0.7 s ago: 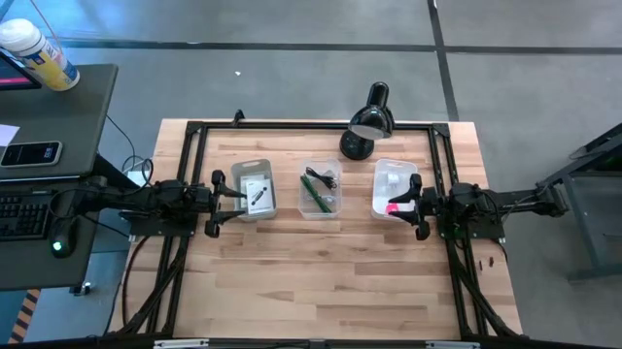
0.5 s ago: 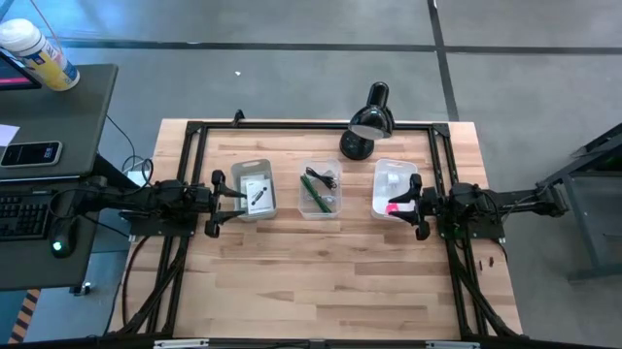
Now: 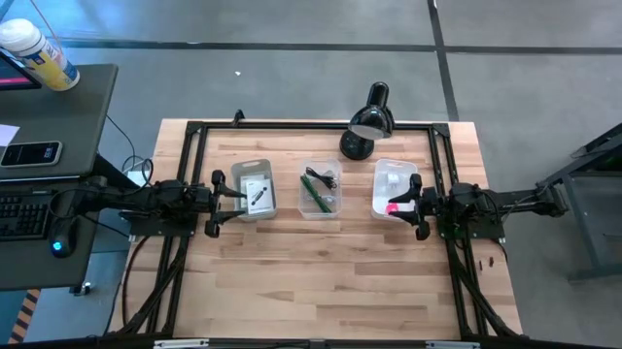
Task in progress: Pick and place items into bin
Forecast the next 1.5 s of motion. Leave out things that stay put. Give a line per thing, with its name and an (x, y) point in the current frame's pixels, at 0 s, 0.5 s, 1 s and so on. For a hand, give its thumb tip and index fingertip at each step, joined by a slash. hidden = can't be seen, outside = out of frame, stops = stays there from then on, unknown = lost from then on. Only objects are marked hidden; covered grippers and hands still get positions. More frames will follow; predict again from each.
human hand: outside (2, 244)/(13, 238) (24, 241)/(34, 231) (46, 238)/(55, 224)

